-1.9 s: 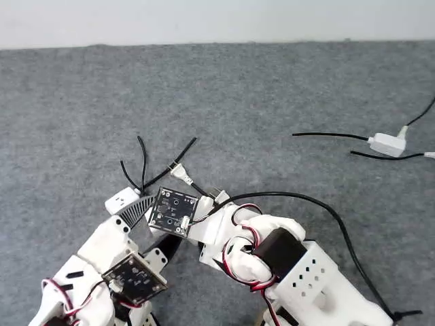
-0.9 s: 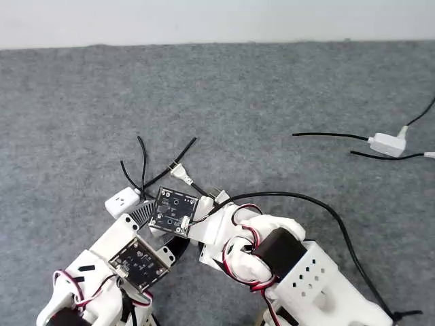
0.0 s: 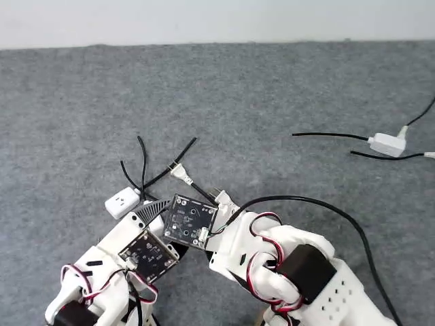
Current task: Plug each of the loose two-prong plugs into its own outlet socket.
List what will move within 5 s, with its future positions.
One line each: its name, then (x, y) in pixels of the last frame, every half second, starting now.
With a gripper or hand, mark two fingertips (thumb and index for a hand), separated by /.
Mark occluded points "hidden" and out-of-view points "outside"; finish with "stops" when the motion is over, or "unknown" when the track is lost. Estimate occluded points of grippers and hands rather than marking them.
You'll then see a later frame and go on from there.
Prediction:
left gripper: (173, 200)/(194, 232) (173, 200)/(194, 232) (173, 201)/(195, 233) (174, 202)/(196, 233) (181, 207)/(203, 239) (151, 190)/(179, 207) (133, 174)/(164, 181) (138, 168)/(167, 177) (144, 163)/(171, 173) (150, 162)/(176, 173) (151, 162)/(177, 174)
right gripper: (194, 233)/(198, 227) (194, 233)/(198, 227) (194, 233)/(198, 227) (194, 233)/(198, 227) (191, 228)/(197, 219) (210, 213)/(223, 199) (213, 198)/(229, 184) (196, 189)/(210, 175) (179, 179)/(191, 166) (178, 179)/(190, 168) (176, 183)/(188, 172)

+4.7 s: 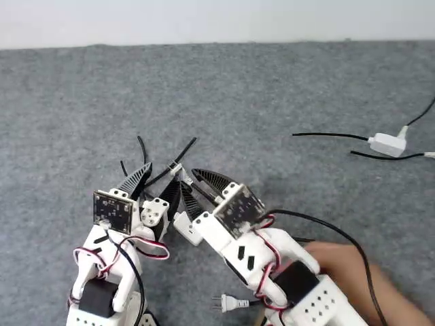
white two-prong plug with black cord: (233, 303) (234, 301) (235, 299) hidden hidden hidden hidden hidden (213, 213) stops
left gripper: (152, 162)/(178, 174) (151, 162)/(177, 174) (150, 161)/(175, 174) (150, 161)/(175, 174) (150, 161)/(175, 174) (147, 162)/(172, 173) (138, 164)/(165, 172) (128, 166)/(157, 170) (122, 168)/(152, 169) stops
right gripper: (179, 180)/(192, 169) (175, 185)/(185, 174) (171, 189)/(179, 178) (171, 189)/(179, 178) (171, 189)/(179, 178) (179, 189)/(188, 178) (200, 190)/(210, 180) (221, 191)/(231, 181) (232, 196)/(243, 185) (225, 207)/(238, 197) (211, 209)/(224, 199)
human hand: (279, 289)/(272, 269) (268, 294)/(262, 279) (260, 299)/(255, 287) outside outside outside outside outside outside outside outside

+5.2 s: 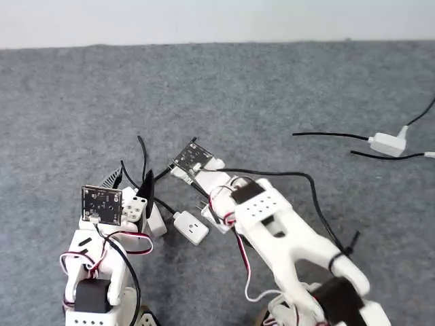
left gripper: (122, 168)/(152, 169) (122, 168)/(152, 169) (122, 168)/(152, 169) (124, 166)/(153, 168) (126, 165)/(155, 168) (129, 165)/(158, 169) (140, 171)/(169, 178) (151, 177)/(179, 188) (153, 178)/(181, 189) (154, 177)/(181, 187) (132, 176)/(161, 181)
right gripper: (205, 210)/(219, 200) (200, 217)/(215, 205) (205, 217)/(213, 209) (207, 215)/(215, 208) (210, 214)/(217, 207) (209, 212)/(216, 205) (197, 210)/(204, 204) (185, 208)/(191, 202) (180, 203)/(186, 197) stops

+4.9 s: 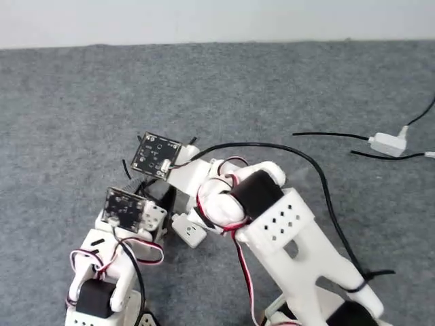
left gripper: (145, 177)/(174, 185) (80, 173)/(109, 167) (51, 170)/(81, 158) (49, 169)/(78, 156) stops
right gripper: (179, 201)/(184, 195) (183, 208)/(189, 202) (183, 212)/(190, 206) (182, 219)/(189, 213) (185, 226)/(192, 220) (185, 226)/(192, 220) (185, 226)/(192, 220) (186, 227)/(193, 221) (184, 228)/(191, 222) (182, 230)/(189, 223) (181, 230)/(188, 223)

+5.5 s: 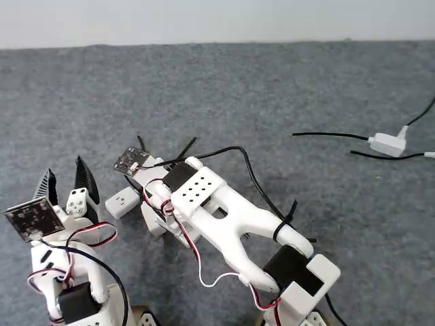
white outlet socket with black cord: (184, 230) (187, 231) (190, 233) (193, 235) (198, 238) (200, 240) (198, 241) (188, 240) (175, 239) (173, 234) (234, 209)
left gripper: (50, 168)/(79, 156) (50, 169)/(79, 156) (52, 169)/(81, 156) (56, 168)/(86, 156) (60, 167)/(89, 156) (61, 167)/(89, 156) (61, 167)/(89, 156) (57, 168)/(85, 156) (48, 169)/(77, 156) (45, 169)/(74, 155) (45, 168)/(73, 155)
right gripper: (179, 229)/(186, 223) (183, 230)/(190, 224) (187, 231)/(194, 225) (190, 233)/(197, 227) (192, 236)/(202, 227) (193, 239)/(206, 227) (188, 240)/(202, 228) (176, 242)/(192, 229) (169, 245)/(184, 234) (168, 241)/(182, 231) (227, 214)/(241, 205)

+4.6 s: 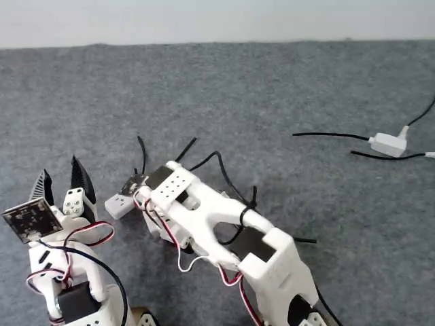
white outlet socket with black cord: (173, 233) (249, 203) (302, 206) (370, 175) (389, 168) stops
left gripper: (45, 168)/(73, 155) (45, 168)/(73, 155) (49, 168)/(78, 155) (56, 167)/(86, 155) (60, 165)/(90, 155) (74, 163)/(103, 157) (93, 169)/(123, 161) (132, 170)/(160, 173) (139, 169)/(167, 177) (138, 179)/(167, 187) (148, 194)/(177, 204)
right gripper: (169, 240)/(182, 230) (242, 207)/(256, 199) (296, 205)/(311, 197) (360, 166)/(379, 162) (305, 167)/(324, 160) (241, 200)/(260, 189) (235, 211)/(254, 201) (236, 213)/(255, 203) (240, 211)/(259, 201) (245, 210)/(263, 199) (245, 210)/(263, 199)

